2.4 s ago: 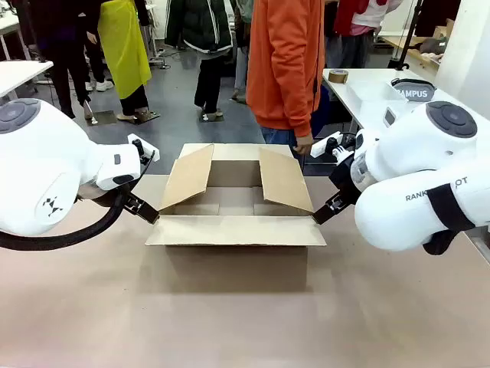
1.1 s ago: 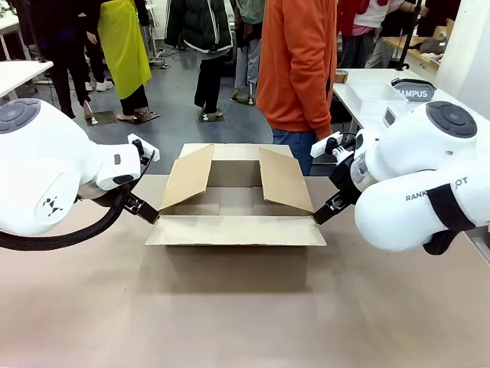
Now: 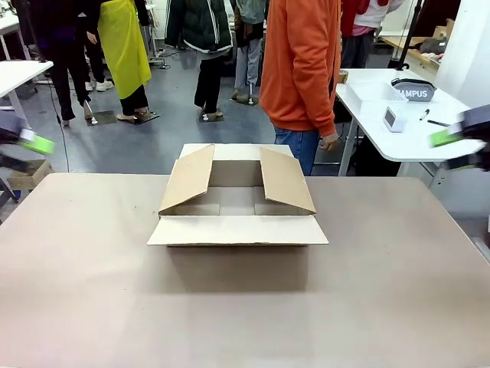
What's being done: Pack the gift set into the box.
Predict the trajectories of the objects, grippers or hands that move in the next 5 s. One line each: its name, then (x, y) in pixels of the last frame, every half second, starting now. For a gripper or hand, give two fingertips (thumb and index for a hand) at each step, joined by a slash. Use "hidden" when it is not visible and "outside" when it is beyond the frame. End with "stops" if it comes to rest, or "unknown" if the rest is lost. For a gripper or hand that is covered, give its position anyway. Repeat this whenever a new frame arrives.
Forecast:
small white digital clock: (394, 120) (394, 120) (395, 120) (389, 119) (383, 90) hidden hidden hidden hidden hidden hidden
hand on the left: (338, 146)/(331, 150) (375, 100)/(367, 107) (399, 114)/(404, 119) (402, 113)/(410, 116) (402, 85)/(408, 90) outside outside outside outside outside outside
robot's left gripper: (48, 152)/(28, 168) outside outside outside (108, 139)/(91, 166) (141, 176)/(119, 194) (160, 168)/(134, 184) (223, 146)/(187, 156) (237, 150)/(201, 151) (229, 181)/(195, 175) (218, 178)/(184, 168)
robot's right gripper: (444, 167)/(429, 143) outside outside outside (403, 165)/(383, 144) (312, 176)/(280, 166) (321, 179)/(290, 169) (313, 176)/(278, 172) stops

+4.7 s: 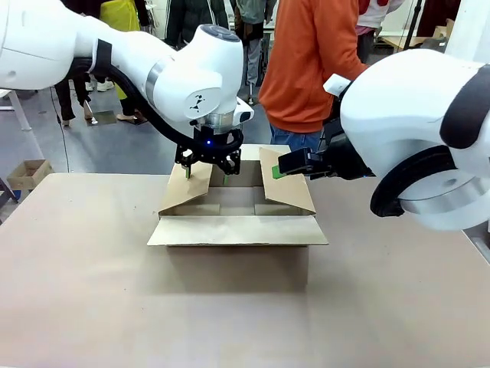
robot's left gripper: (226, 183)/(191, 175) (214, 177)/(180, 166) (206, 168)/(172, 157) (188, 148)/(151, 140) (160, 155)/(122, 155) (146, 162)/(114, 174) (131, 161)/(108, 181) (136, 160)/(113, 179) stops
robot's right gripper: (309, 177)/(275, 173) (309, 177)/(275, 173) (309, 177)/(275, 173) (309, 177)/(275, 173) (309, 177)/(275, 173) (309, 177)/(275, 173) (309, 177)/(275, 173) (308, 178)/(273, 176) (312, 166)/(277, 166) (317, 164)/(280, 165) (291, 171)/(255, 177)

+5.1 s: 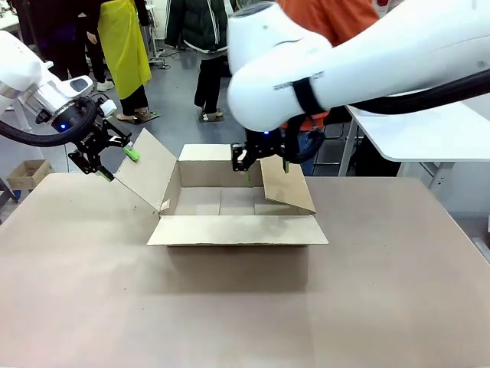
white plastic basket: (376, 99) hidden hidden (376, 99) hidden hidden (349, 97) (329, 106) (305, 114) (268, 118) (230, 121)
grey CAMPUS pencil case: hidden hidden hidden hidden hidden hidden hidden hidden (313, 110) (280, 114) (247, 118)
small white digital clock: hidden hidden hidden hidden hidden hidden hidden hidden (271, 110) (230, 113) (189, 116)
hand on the left: outside outside outside outside outside outside (328, 84)/(327, 99) (297, 90)/(296, 106) (265, 95)/(262, 111) (225, 93)/(219, 107) (185, 92)/(175, 104)
hand on the right: outside outside outside outside outside outside (356, 77)/(366, 84) (347, 86)/(357, 94) (334, 94)/(344, 103) (310, 99)/(318, 110) (286, 105)/(292, 117)
robot's right gripper: (287, 171)/(251, 178) (284, 177)/(252, 191) (300, 169)/(268, 183) (328, 152)/(293, 164) (364, 163)/(326, 167) (373, 175)/(337, 174) (373, 171)/(336, 171) stops

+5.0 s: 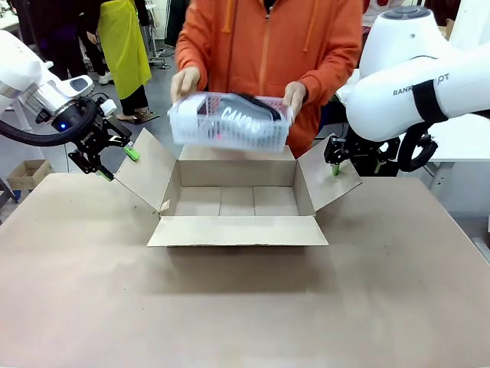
white plastic basket: (230, 121) (231, 135) (232, 149) (233, 163) (233, 177) (234, 191) (234, 196) (234, 196) (234, 196) (234, 196) hidden
grey CAMPUS pencil case: (247, 118) (247, 133) (247, 147) (247, 162) (248, 176) (248, 190) (248, 196) (248, 196) (248, 196) (248, 196) hidden
small white digital clock: (189, 116) (190, 131) (191, 146) (192, 161) (193, 176) (193, 191) (194, 197) (194, 197) hidden hidden hidden
hand on the left: (185, 92)/(175, 104) outside outside outside outside outside outside (159, 154)/(161, 166) (193, 156)/(192, 176) (188, 189)/(171, 210) (164, 200)/(165, 217)
hand on the right: (286, 105)/(292, 117) (287, 115)/(293, 127) (288, 125)/(294, 136) (290, 135)/(296, 145) (291, 145)/(297, 154) (293, 155)/(298, 163) (304, 149)/(316, 160) (311, 135)/(327, 153) (279, 138)/(277, 169) (282, 159)/(287, 168) (292, 163)/(299, 169)
robot's left gripper: (136, 160)/(112, 179) (136, 160)/(112, 179) (136, 160)/(112, 179) (116, 134)/(102, 159) outside outside stops
robot's right gripper: (373, 171)/(336, 171) (373, 171)/(336, 171) (373, 171)/(336, 171) (376, 158)/(340, 152) (378, 156)/(342, 149) (379, 155)/(343, 146) (374, 154)/(344, 140) (427, 157)/(424, 120) (437, 166)/(436, 128) (439, 162)/(439, 124) (439, 163)/(439, 124)

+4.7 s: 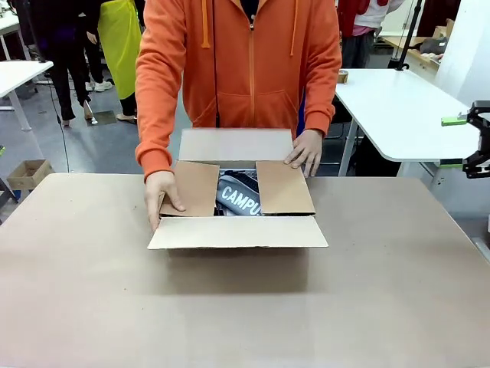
brown cardboard box: (237, 193) (237, 188) (238, 200) (238, 202) (239, 217) (233, 222) stops
hand on the left: (183, 209)/(156, 231) (152, 193)/(171, 208) (159, 193)/(172, 210) (180, 196)/(177, 216) (198, 173)/(179, 185) (208, 168)/(185, 181) (209, 171)/(183, 187) stops
hand on the right: (286, 162)/(294, 166) (296, 163)/(302, 171) (281, 161)/(307, 162) (241, 163)/(258, 166) (262, 183)/(278, 193) (270, 192)/(288, 210) (266, 171)/(283, 188) stops
robot's left gripper: outside outside outside outside outside outside outside (126, 137)/(142, 148) (117, 140)/(135, 152) (161, 130)/(170, 119) (188, 175)/(197, 144)
robot's right gripper: (439, 163)/(440, 124) (438, 163)/(439, 124) (438, 163)/(439, 124) (439, 163)/(439, 124) (439, 163)/(439, 124) (439, 163)/(439, 124) (437, 162)/(438, 124) (313, 148)/(301, 130) (312, 149)/(301, 133) (265, 145)/(258, 157) (248, 143)/(246, 167)

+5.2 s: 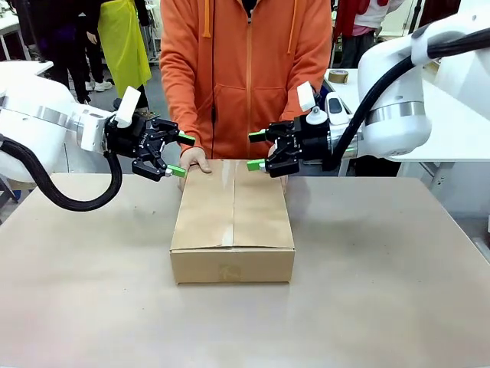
roll of brown tape: (338, 76) (338, 76) (338, 76) (338, 76) (338, 76) (338, 76) (338, 76) (328, 78) (315, 80) (289, 93) (254, 105)
hand on the left: (209, 171)/(182, 187) (209, 171)/(182, 186) (208, 170)/(182, 184) (206, 164)/(186, 174) (203, 158)/(189, 163) (224, 162)/(214, 173) (262, 164)/(255, 175) (279, 141)/(274, 151) (292, 112)/(287, 121) (277, 92)/(271, 99) (229, 67)/(223, 74)
hand on the right: (267, 171)/(284, 190) (267, 171)/(284, 188) (266, 170)/(283, 184) (269, 165)/(281, 174) (271, 159)/(280, 164) (279, 165)/(285, 172) (322, 98)/(333, 100) (325, 79)/(335, 84) (318, 72)/(326, 82) (293, 74)/(298, 88) (254, 83)/(252, 102)
robot's left gripper: (186, 174)/(196, 143) (208, 184)/(214, 155) (214, 210)/(220, 184) (209, 208)/(213, 183) stops
robot's right gripper: (249, 140)/(247, 164) (241, 176)/(245, 200) (248, 192)/(253, 213) (254, 192)/(259, 210) stops

